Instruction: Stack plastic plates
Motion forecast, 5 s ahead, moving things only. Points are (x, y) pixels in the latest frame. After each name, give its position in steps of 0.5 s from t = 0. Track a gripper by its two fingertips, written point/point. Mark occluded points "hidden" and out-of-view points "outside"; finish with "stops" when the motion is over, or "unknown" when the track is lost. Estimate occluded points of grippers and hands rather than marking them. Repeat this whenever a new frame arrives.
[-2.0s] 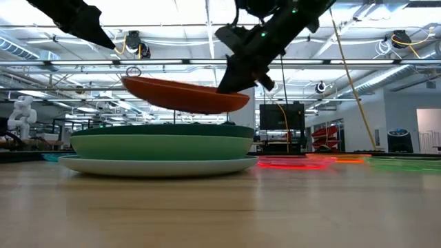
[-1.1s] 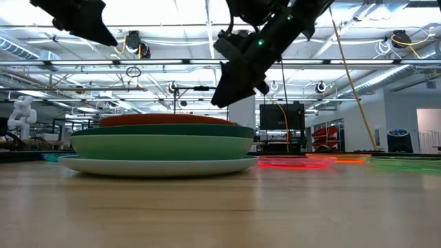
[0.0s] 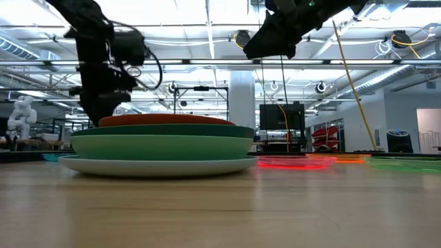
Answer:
translucent blue plate: (72, 157) (72, 157) (73, 156) (80, 153) hidden (137, 102) (167, 74) (178, 75) (175, 92) (172, 110) (169, 114)
robot's left gripper: (101, 130)/(106, 133) (97, 147)/(102, 149) (103, 157)/(108, 160) (106, 160)/(108, 161) (100, 150)/(100, 151) (123, 113)/(123, 113) (159, 60)/(159, 60) (162, 52)/(162, 52) (163, 91)/(162, 91) stops
robot's right gripper: (244, 51)/(247, 56) (245, 53)/(248, 58) (247, 56)/(250, 61) (247, 56)/(250, 61) (247, 56)/(250, 61) (250, 59)/(252, 64) stops

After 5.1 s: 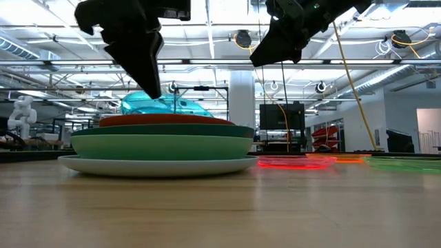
translucent orange plate: (338, 158) (338, 158) (338, 158) (338, 158) (338, 158) (338, 158) (336, 157) (330, 154) (324, 151) (275, 127) (215, 99)
robot's left gripper: (159, 94)/(158, 95) (159, 94)/(155, 96) (160, 96)/(157, 98) (154, 69)/(149, 74) (156, 42)/(152, 45) (141, 47)/(141, 49) (138, 52)/(137, 54) stops
robot's right gripper: (251, 60)/(254, 65) (251, 60)/(254, 65) (251, 60)/(254, 65) (251, 66)/(255, 71) (262, 89)/(269, 92) (292, 126)/(299, 126) (306, 154)/(314, 152) (310, 160)/(314, 158) (307, 150)/(307, 150) (277, 114)/(277, 114) (213, 65)/(213, 65)

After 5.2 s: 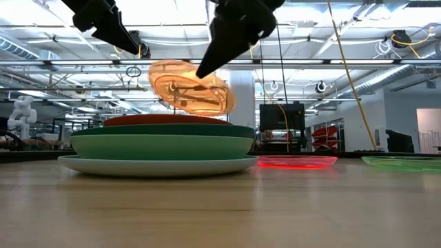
translucent orange plate: (192, 87) (183, 110) hidden hidden hidden hidden hidden hidden hidden hidden hidden
translucent pink plate: (296, 162) (296, 162) (296, 162) (296, 162) (296, 162) (296, 162) (295, 162) (291, 159) (274, 135) (240, 95) (201, 99)
robot's right gripper: (202, 77)/(202, 77) (198, 94)/(198, 93) (238, 98)/(238, 97) (276, 102)/(279, 101) (317, 143)/(324, 143) (314, 155)/(322, 155) (311, 161)/(319, 162) (310, 161)/(312, 161) (298, 128)/(298, 128) (266, 96)/(266, 96) (226, 103)/(226, 103)

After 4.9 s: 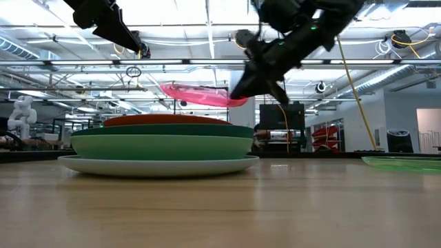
translucent pink plate: (204, 95) (188, 117) hidden hidden hidden hidden hidden hidden hidden hidden hidden
translucent green plate: (409, 164) (409, 164) (409, 164) (409, 164) (409, 164) (409, 164) (409, 164) (412, 163) (393, 159) (337, 147) (273, 133)
robot's right gripper: (233, 100)/(233, 100) (212, 115)/(213, 115) (209, 113)/(217, 119) (236, 102)/(244, 108) (336, 125)/(344, 124) (395, 158)/(403, 153) (382, 153)/(391, 149) (386, 167)/(392, 162) (373, 158)/(374, 158) (299, 105)/(299, 105) (223, 63)/(223, 63)

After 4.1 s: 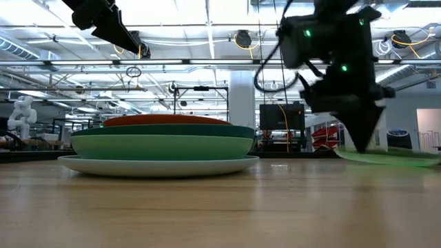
translucent green plate: (388, 158) (324, 144) (260, 130) (196, 116) hidden hidden hidden hidden hidden hidden hidden
robot's left gripper: (139, 49)/(139, 51) (139, 49)/(139, 51) (139, 49)/(139, 51) (139, 48)/(139, 50) (137, 50)/(135, 52) (115, 34)/(111, 32) (101, 27)/(97, 20) (101, 30)/(100, 23) (108, 65)/(104, 58) (107, 79)/(106, 73) (107, 79)/(106, 74)
robot's right gripper: (365, 151)/(366, 150) (278, 93)/(278, 93) (220, 71)/(220, 71) (218, 88)/(218, 87) (212, 86)/(211, 85) (261, 77)/(259, 77) (317, 70)/(315, 70) (342, 55)/(338, 57) (348, 47)/(344, 49) (347, 50)/(347, 51) (344, 65)/(344, 65)

